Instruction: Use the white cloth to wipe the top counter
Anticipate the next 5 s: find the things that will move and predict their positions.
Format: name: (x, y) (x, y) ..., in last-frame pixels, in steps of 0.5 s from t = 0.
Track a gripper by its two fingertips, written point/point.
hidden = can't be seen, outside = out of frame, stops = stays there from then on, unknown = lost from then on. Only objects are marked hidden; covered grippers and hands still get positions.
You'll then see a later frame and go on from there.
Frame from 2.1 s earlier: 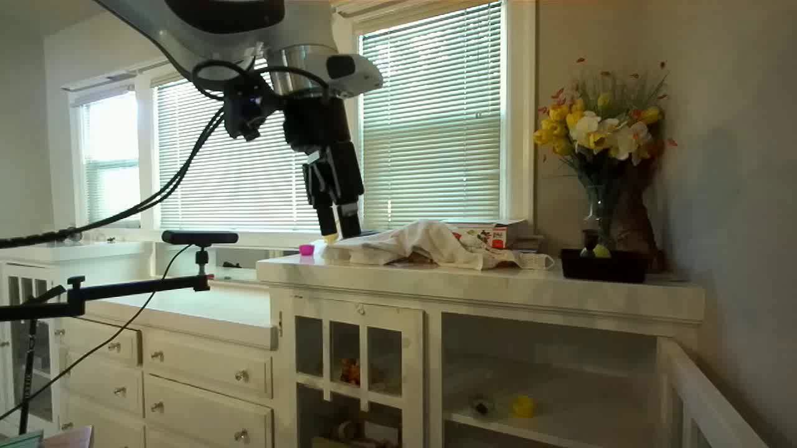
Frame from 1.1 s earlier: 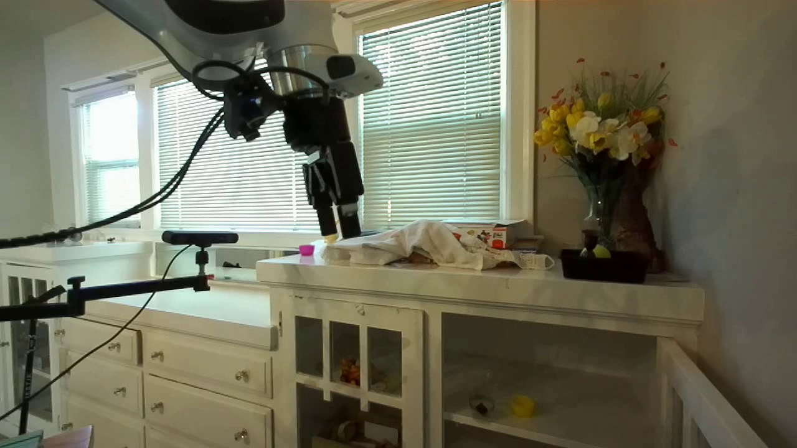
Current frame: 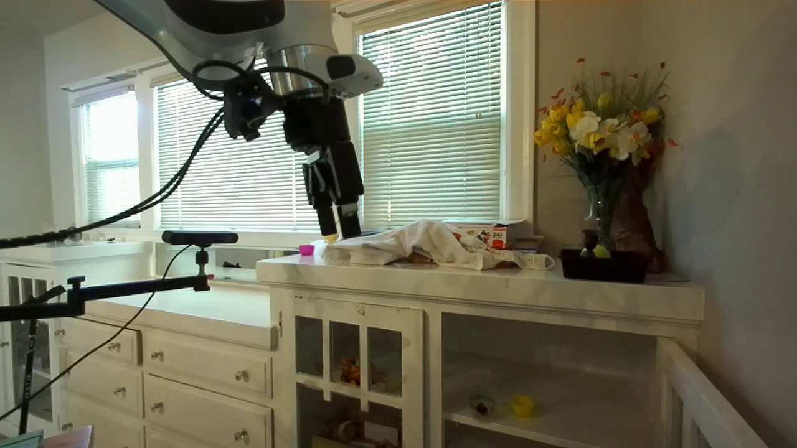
gripper: (354, 235)/(333, 235) (354, 235)/(333, 235) (354, 234)/(332, 234) (377, 216)/(347, 219) (388, 205)/(354, 208) (361, 198)/(333, 198) (365, 198)/(336, 198) (391, 190)/(361, 193) (406, 193)/(378, 196) (424, 186)/(397, 188) (425, 201)/(400, 201)

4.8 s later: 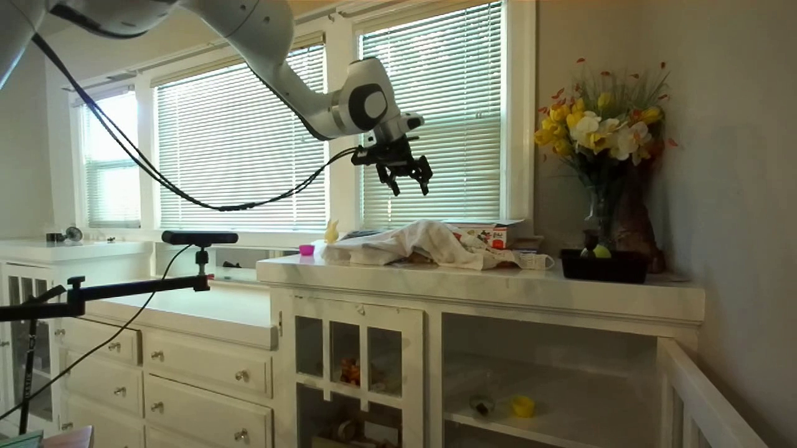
white cloth: (427, 246) (427, 246) (425, 246) (423, 246) (421, 246) (420, 246) (423, 246) (428, 245) (427, 250) (425, 257) (443, 259)
gripper: (426, 193)/(399, 194) (428, 211)/(402, 210) (433, 223)/(408, 221) (432, 231)/(414, 229) (420, 228)/(415, 228) (422, 225)/(419, 224) (441, 205)/(438, 204) (436, 211)/(432, 211) (418, 245)/(414, 244) (402, 262)/(398, 261) (428, 263)/(424, 262)

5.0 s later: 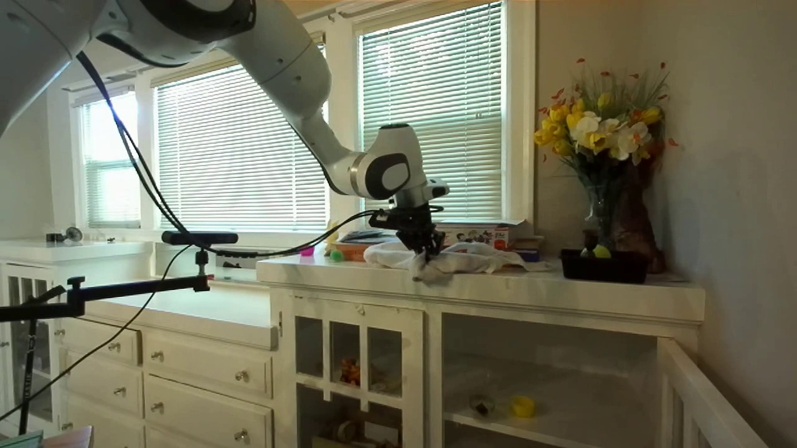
white cloth: (443, 259) (481, 264) (456, 259) (467, 261) (479, 264) (477, 265) (435, 259) (449, 260) (464, 263) (457, 263) (437, 250)
gripper: (428, 263)/(424, 262) (482, 268)/(477, 267) (435, 263)/(431, 262) (400, 262)/(396, 261) (465, 264)/(460, 264) (456, 268)/(452, 267) (398, 263)/(394, 262) (426, 264)/(421, 264) (438, 265)/(434, 264) (403, 262)/(399, 262) (440, 247)/(435, 246)

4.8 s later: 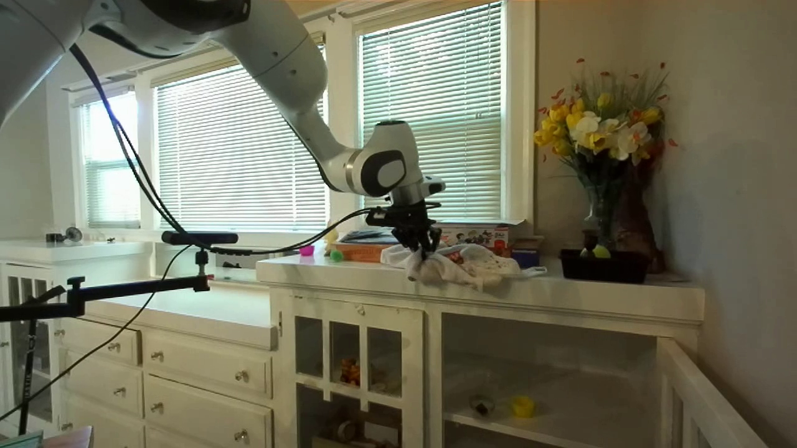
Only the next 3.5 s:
white cloth: (452, 264) (415, 231) (377, 197) (354, 178) (385, 211) (385, 219) (377, 243) (375, 250)
gripper: (423, 260)/(419, 260) (436, 210)/(432, 211) (382, 146)/(378, 147) (363, 131)/(359, 132) (395, 176)/(387, 178) (419, 162)/(397, 165) (471, 139)/(441, 146) (460, 187)/(430, 190)

